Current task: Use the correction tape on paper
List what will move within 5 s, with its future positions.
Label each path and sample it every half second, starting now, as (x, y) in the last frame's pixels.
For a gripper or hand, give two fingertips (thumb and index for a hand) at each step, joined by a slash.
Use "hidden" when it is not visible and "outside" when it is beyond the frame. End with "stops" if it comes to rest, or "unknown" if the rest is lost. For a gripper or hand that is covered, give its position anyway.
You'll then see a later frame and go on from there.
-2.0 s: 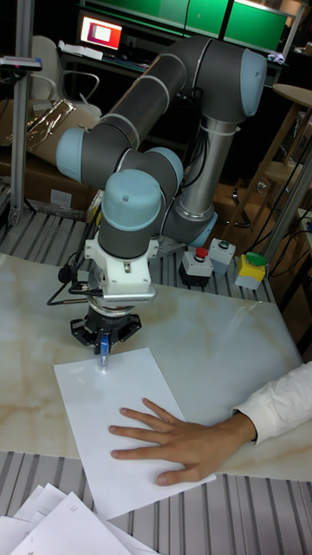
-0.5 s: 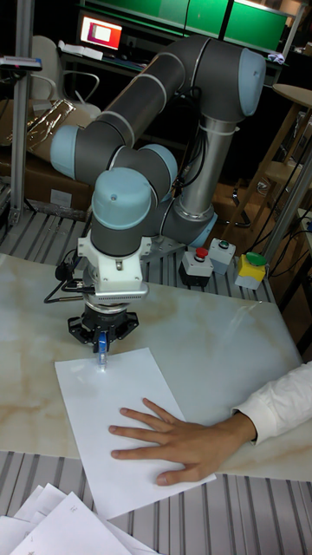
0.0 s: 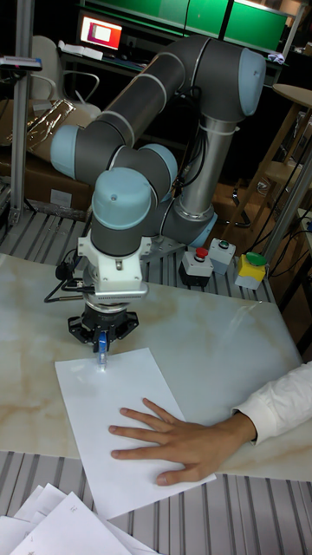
blue correction tape dispenser: (102, 351) (102, 351) (102, 350) (102, 348) (101, 344) (100, 339) (105, 347) (109, 354) (108, 353) (106, 350) (104, 348)
black robot gripper: (96, 351)/(108, 351) (96, 350)/(108, 351) (96, 349)/(108, 350) (96, 347)/(107, 348) (95, 343)/(107, 344) (94, 338)/(106, 339) (98, 346)/(110, 346) (102, 353)/(114, 354) (102, 353)/(113, 353) (99, 349)/(111, 350) (97, 347)/(109, 348)

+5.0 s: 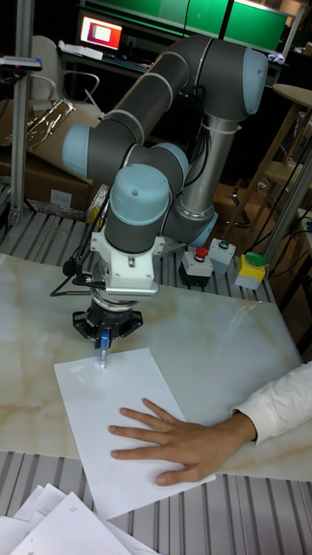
blue correction tape dispenser: (104, 348) (104, 349) (104, 349) (104, 350) (104, 350) (103, 349) (103, 349) (102, 347) (101, 340) (100, 335) (101, 336)
black robot gripper: (97, 347)/(109, 348) (97, 348)/(109, 349) (97, 348)/(109, 349) (97, 349)/(109, 350) (97, 349)/(109, 349) (96, 348)/(108, 349) (96, 348)/(108, 348) (95, 346)/(107, 346) (95, 339)/(106, 340) (94, 334)/(106, 335) (94, 335)/(106, 336)

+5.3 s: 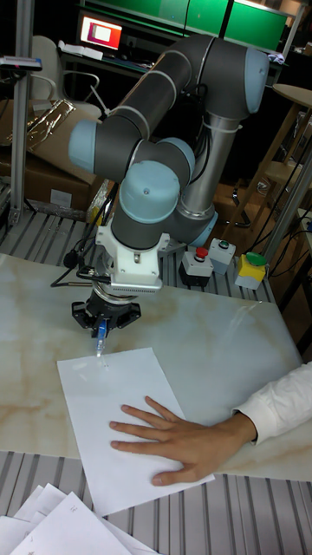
blue correction tape dispenser: (101, 337) (103, 343) (104, 349) (105, 354) (105, 353) (105, 351) (104, 350) (103, 348) (103, 352) (103, 356) (104, 357)
white sheet of paper: (130, 428) (130, 430) (131, 432) stops
black robot gripper: (95, 336)/(106, 337) (96, 342)/(107, 343) (97, 347)/(109, 349) (98, 353)/(110, 354) (98, 351)/(110, 353) (98, 350)/(110, 351) (97, 348)/(109, 349) (96, 346)/(108, 347) (96, 350)/(108, 352) (96, 354)/(108, 355) (97, 356)/(109, 357)
human hand: (153, 481)/(111, 444) (155, 484)/(112, 448) (156, 487)/(113, 451) (158, 490)/(114, 454) stops

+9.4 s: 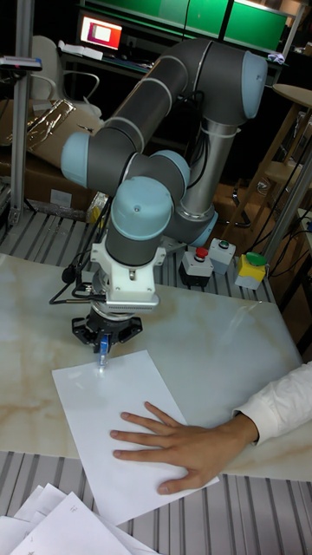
blue correction tape dispenser: (103, 353) (103, 351) (103, 350) (104, 345) (105, 347) (108, 353) (108, 356) (107, 356) (107, 355) (107, 353) (106, 351)
black robot gripper: (97, 351)/(108, 352) (97, 350)/(108, 350) (97, 348)/(108, 349) (97, 343)/(109, 345) (98, 345)/(110, 347) (101, 352)/(112, 353) (101, 355)/(113, 356) (100, 355)/(112, 356) (100, 353)/(111, 355) (99, 351)/(111, 353) (99, 350)/(111, 351)

